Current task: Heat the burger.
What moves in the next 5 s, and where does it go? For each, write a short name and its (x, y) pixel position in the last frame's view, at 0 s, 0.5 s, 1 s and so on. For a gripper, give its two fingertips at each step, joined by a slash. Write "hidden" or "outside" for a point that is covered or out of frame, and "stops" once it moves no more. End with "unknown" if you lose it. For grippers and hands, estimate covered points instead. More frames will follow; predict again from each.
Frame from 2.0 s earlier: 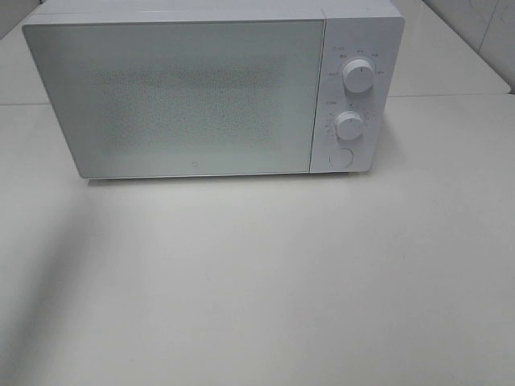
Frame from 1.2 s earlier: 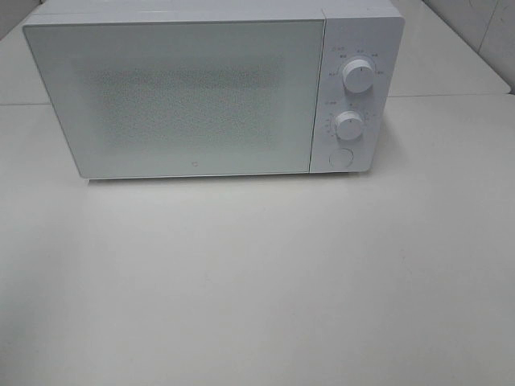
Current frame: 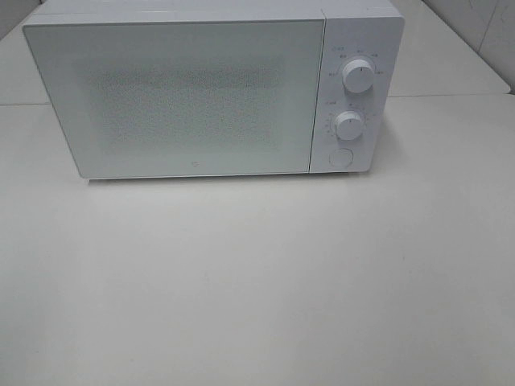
right gripper: outside outside outside outside (454, 102)/(479, 87) (397, 116)/(420, 109) (350, 129)/(376, 127) (339, 129)/(370, 128) (332, 128)/(366, 127) (330, 129)/(364, 129) (327, 138)/(363, 138)

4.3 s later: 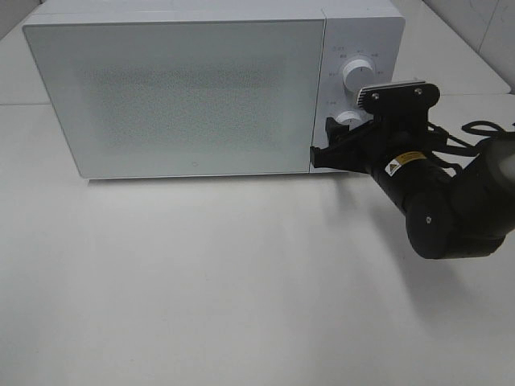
right gripper: (331, 125)/(365, 125) (328, 134)/(363, 134) (325, 138)/(361, 138) (327, 130)/(363, 129) (330, 129)/(362, 129) (333, 129)/(362, 128) (336, 128)/(361, 128) (342, 117)/(360, 135) (352, 114)/(351, 142) (353, 114)/(349, 142) (338, 116)/(344, 152)

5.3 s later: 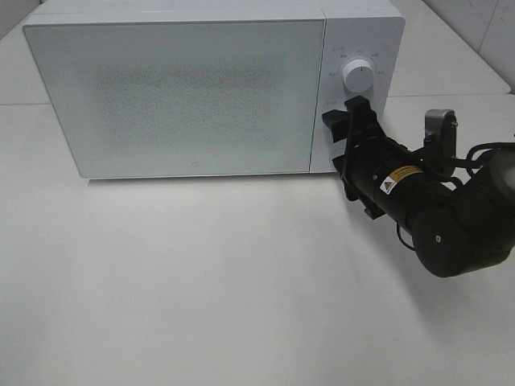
right gripper: (328, 117)/(341, 158) (295, 141)/(326, 140) (299, 156)/(333, 140) (325, 163)/(355, 154) (387, 159)/(423, 158) (474, 164)/(513, 164) (510, 198)/(513, 198) outside outside outside outside

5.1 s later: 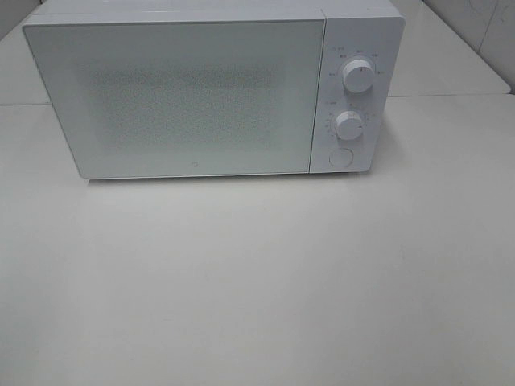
right gripper: outside outside outside (467, 106)/(474, 101) (425, 125)/(430, 120) (372, 152)/(377, 147) (321, 166)/(326, 164) (331, 155)/(336, 160) (342, 160)/(346, 165) (340, 164)/(343, 169) (337, 161)/(340, 166)

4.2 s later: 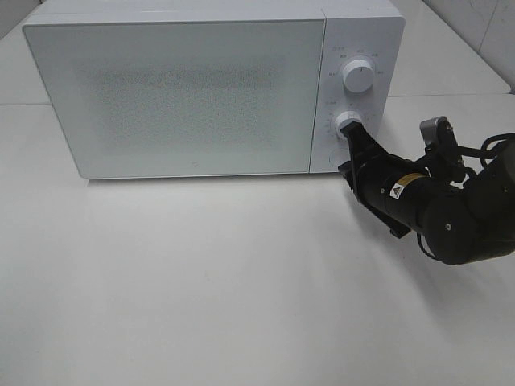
white microwave door: (183, 100) (183, 100) (183, 100) (183, 100) (182, 105) (167, 133) (130, 166) (116, 174) (110, 177) stops
right gripper: (341, 166)/(344, 171) (339, 163)/(342, 168) (336, 159)/(339, 164) (334, 156)/(337, 162) (334, 155)/(337, 161) (334, 155)/(337, 161) (335, 157)/(338, 163) (341, 168)/(345, 173) (331, 172)/(336, 173) (330, 179)/(335, 176) (362, 178)/(367, 175)

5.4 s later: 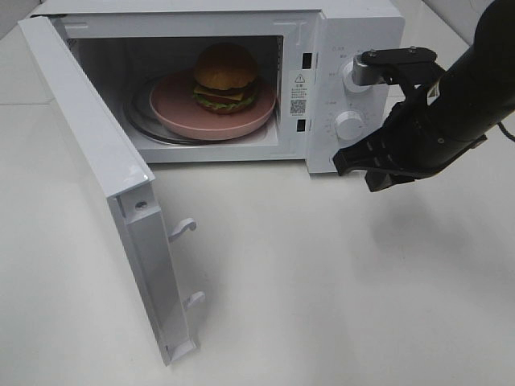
right gripper: (372, 187)/(377, 186) (359, 187)/(365, 185) (330, 184)/(336, 183) (280, 180)/(287, 180) (239, 173)/(243, 177) (197, 142)/(199, 150) (209, 143)/(210, 159) (218, 135)/(220, 159) (217, 130)/(218, 154) (214, 124)/(215, 148) (213, 125)/(213, 147)

